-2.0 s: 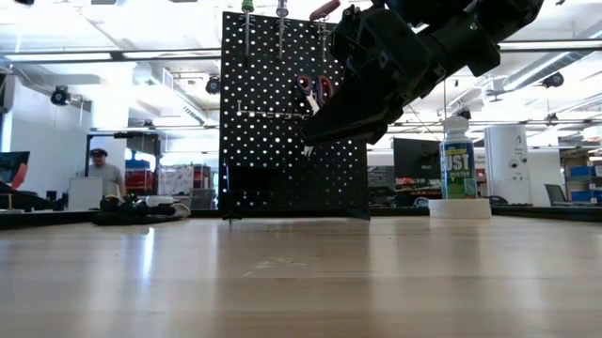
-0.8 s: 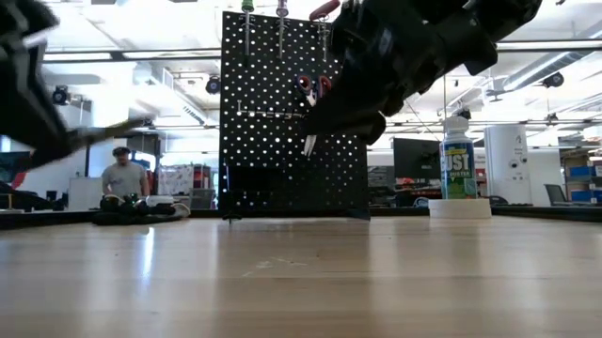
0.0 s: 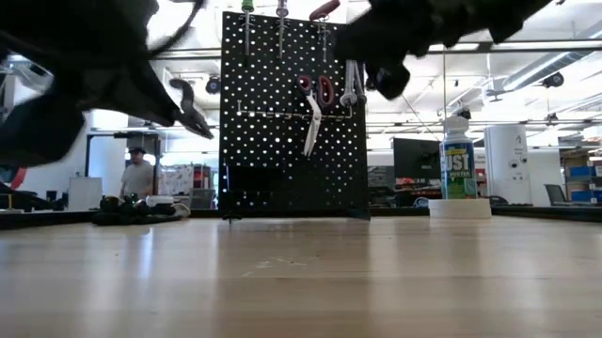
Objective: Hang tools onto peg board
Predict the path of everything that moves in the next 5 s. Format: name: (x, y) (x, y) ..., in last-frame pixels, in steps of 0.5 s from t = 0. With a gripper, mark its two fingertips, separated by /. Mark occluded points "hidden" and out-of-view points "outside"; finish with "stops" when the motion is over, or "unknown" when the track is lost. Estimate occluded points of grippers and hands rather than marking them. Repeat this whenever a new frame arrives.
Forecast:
black-handled pliers: (182, 110) (214, 114) (238, 114) (253, 107) (266, 102) (273, 105) (280, 109) (282, 99) (276, 70) (270, 40) (266, 50)
robot's left gripper: (173, 114)/(172, 117) (205, 110)/(204, 112) (228, 119)/(227, 122) (232, 117)/(231, 119) (261, 97)/(259, 100) (261, 93)/(260, 96) (264, 97)/(263, 100) (265, 97)/(265, 100) (239, 117)/(239, 119) (183, 96)/(184, 96) (178, 107)/(178, 107)
robot's right gripper: (334, 40)/(332, 51) (345, 47)/(341, 71) (339, 50)/(338, 76) (332, 53)/(332, 78) (334, 57)/(333, 80) (314, 25)/(317, 47) (264, 67)/(272, 85) (263, 75)/(264, 76) (271, 46)/(272, 47) outside (278, 35)/(279, 35)

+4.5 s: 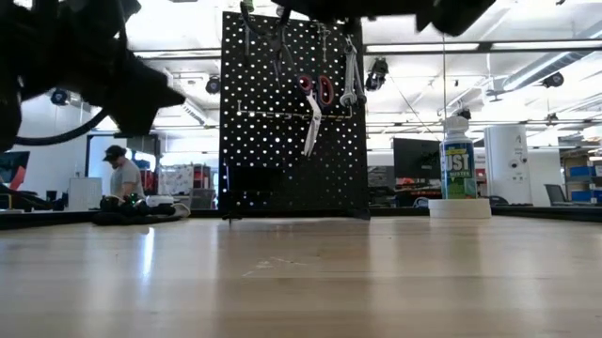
black-handled pliers: (270, 40) (266, 50) (261, 60) (260, 60) (259, 67) (258, 71) (257, 81) (254, 90) (252, 94) stops
robot's left gripper: (183, 96)/(184, 96) (178, 107)/(178, 107) (181, 120)/(181, 120) (184, 123)/(184, 123) (185, 124)/(185, 124) (186, 125)/(186, 125) (185, 126)/(185, 126) (185, 126)/(185, 126) (186, 128)/(186, 128) (187, 128)/(187, 128) (192, 128)/(192, 128)
robot's right gripper: outside (278, 35)/(279, 35) (269, 42)/(270, 43) (267, 28)/(268, 29) (267, 48)/(268, 49) (270, 57)/(271, 58) (265, 71)/(267, 72) (265, 78)/(272, 81) (280, 104)/(288, 106) (269, 79)/(279, 81) outside

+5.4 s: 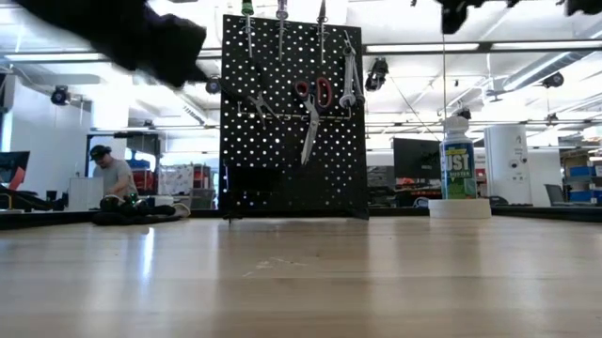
robot's left gripper: (204, 84)/(204, 84) outside outside outside (213, 47)/(213, 47) (209, 83)/(209, 83) (177, 84)/(177, 84) (159, 89)/(159, 89) (146, 81)/(146, 81) (140, 69)/(140, 69) (140, 79)/(140, 79)
robot's right gripper: outside outside outside outside outside (471, 27)/(471, 27) (470, 24)/(470, 24) (469, 36)/(469, 36) (480, 24)/(480, 24) (495, 12)/(495, 12) (476, 43)/(476, 43)

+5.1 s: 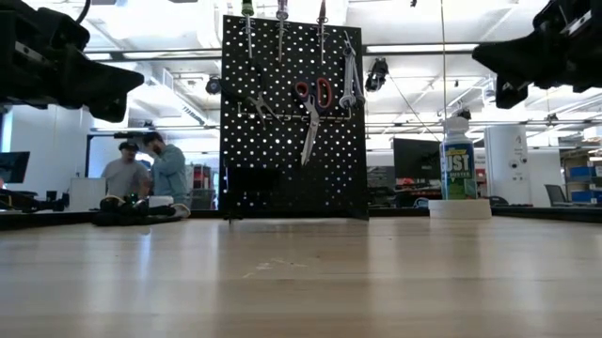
robot's right gripper: (474, 53)/(474, 53) (472, 65)/(472, 65) (471, 57)/(471, 57) (476, 55)/(476, 55) (480, 45)/(480, 45) (473, 75)/(473, 75) (473, 76)/(473, 76) stops

